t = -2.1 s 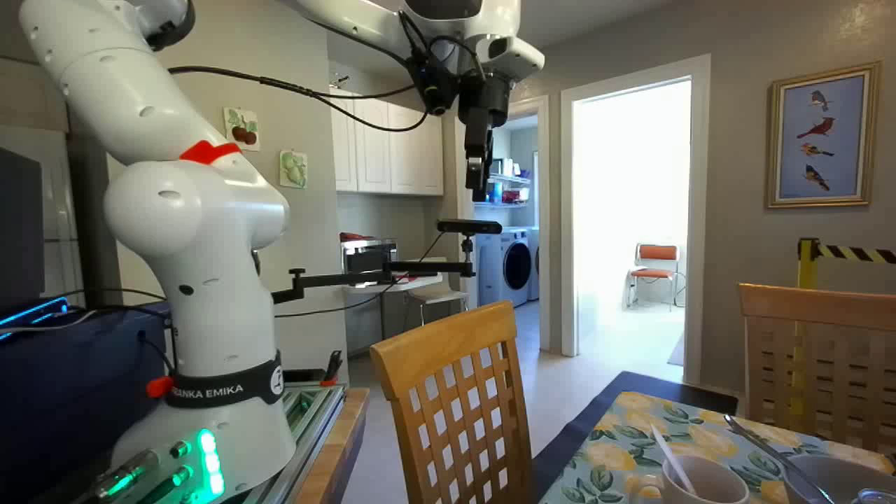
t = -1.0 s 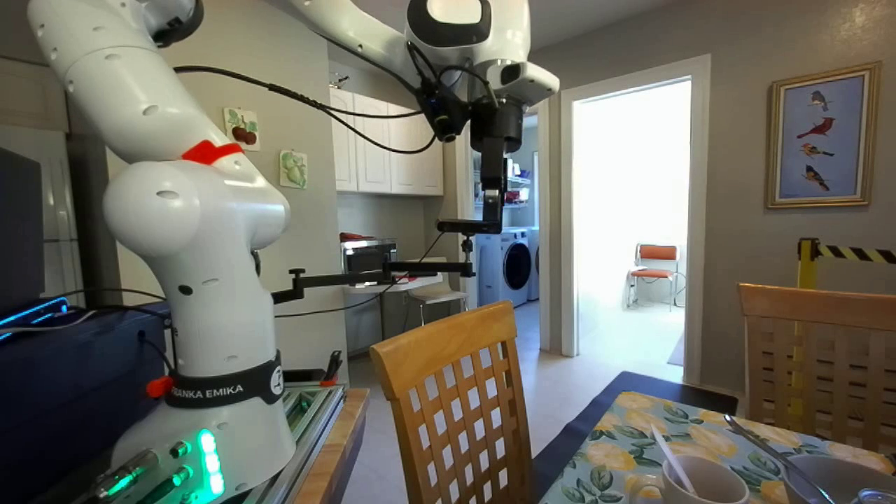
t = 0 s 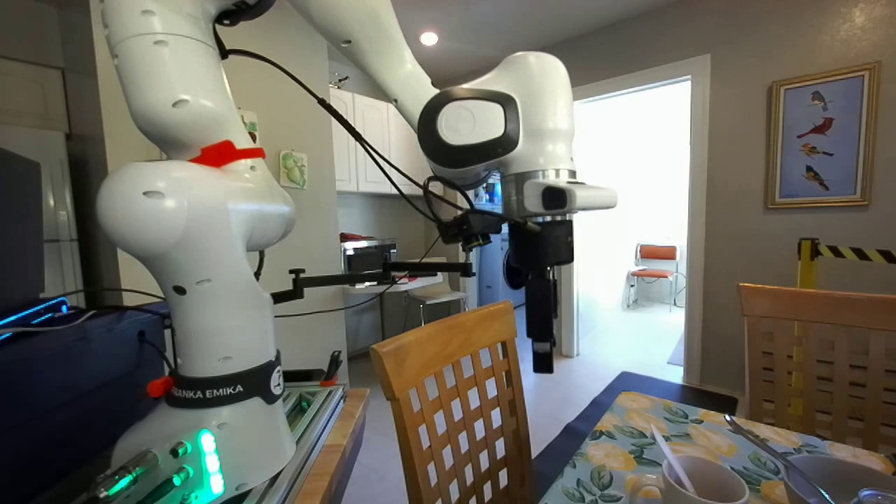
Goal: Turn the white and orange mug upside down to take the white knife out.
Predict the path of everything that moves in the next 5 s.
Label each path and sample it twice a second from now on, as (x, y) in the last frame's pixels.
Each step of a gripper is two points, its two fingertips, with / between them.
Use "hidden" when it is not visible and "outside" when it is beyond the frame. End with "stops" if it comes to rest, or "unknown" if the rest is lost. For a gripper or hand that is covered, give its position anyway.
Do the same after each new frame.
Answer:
white and orange mug: (700, 489) (700, 489) (700, 489) (700, 489) (700, 489) (700, 489) (700, 489) (700, 489) (700, 489) (708, 492) (730, 498)
white plastic knife: (680, 470) (680, 470) (680, 470) (680, 470) (680, 470) (680, 470) (680, 470) (680, 470) (680, 471) (685, 474) (706, 483)
gripper: (544, 370)/(547, 346) (544, 390)/(547, 363) (544, 392)/(548, 365) (563, 415)/(565, 382) (578, 474)/(581, 430) (596, 503)/(598, 454) (617, 494)/(617, 449) outside/(638, 470) outside/(637, 495) outside/(637, 500) outside

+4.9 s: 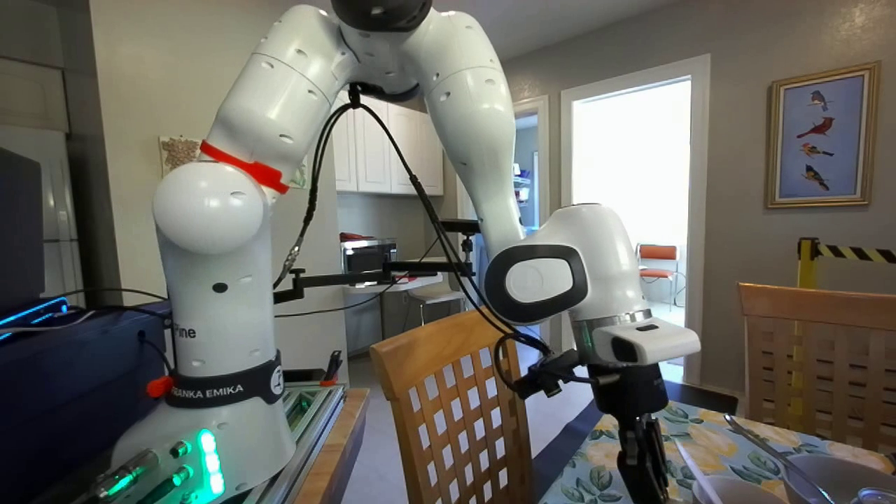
white and orange mug: (729, 498) (737, 495) (744, 491) (758, 483) (783, 442) (790, 407) (789, 402) (787, 404) (786, 407) (781, 412) (763, 373)
white plastic knife: (706, 484) (708, 477) (710, 469) (717, 455) (737, 413) (740, 384) (737, 379) (736, 380) (735, 382) (732, 387) (715, 360)
gripper: outside outside outside outside (691, 450)/(697, 455) (694, 419)/(701, 426) (693, 418)/(700, 425) (691, 419)/(698, 427) (689, 421)/(697, 429) (686, 425)/(694, 432) (649, 402)/(660, 417)

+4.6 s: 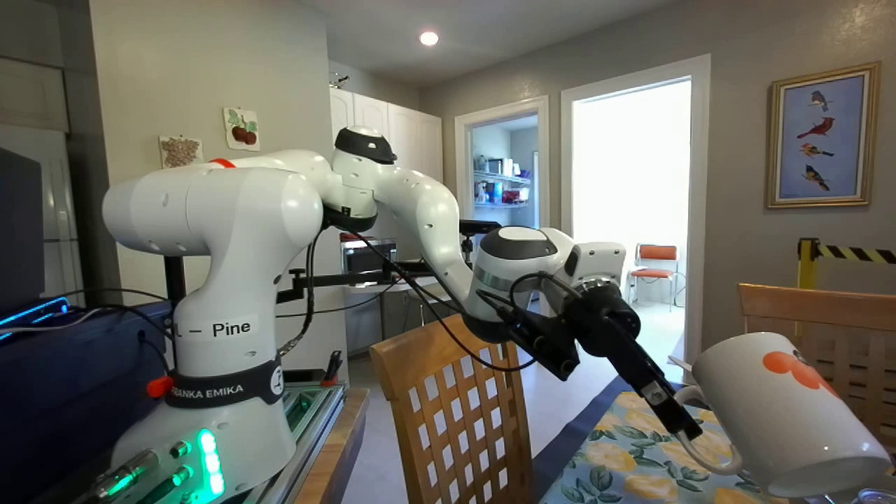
white and orange mug: (780, 413) (759, 363) (738, 314) (746, 277) (773, 324) (785, 367) (781, 386) (756, 402) (720, 425) (689, 445) (675, 460)
white plastic knife: (731, 388) (710, 353) (690, 319) (681, 358) (625, 469) (609, 489) stops
gripper: (680, 426)/(689, 434) (643, 391)/(654, 407) (633, 317)/(645, 337) (650, 288)/(661, 307) (676, 319)/(687, 339) (692, 382)/(702, 398) (696, 405)/(703, 414) (675, 413)/(680, 418) (636, 428)/(640, 430) (618, 439)/(623, 439) (607, 450)/(611, 449)

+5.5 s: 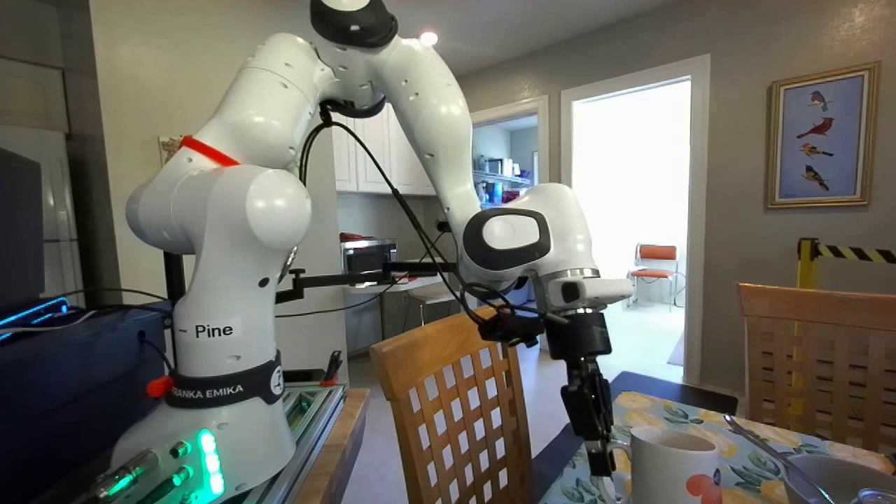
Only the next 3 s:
white and orange mug: (669, 473) (661, 467) (670, 472) (690, 486) (694, 491) stops
gripper: (602, 473)/(606, 469) (595, 466)/(599, 459) (597, 437)/(601, 428) (626, 492)/(629, 482) outside outside/(629, 478) (594, 423)/(612, 389)

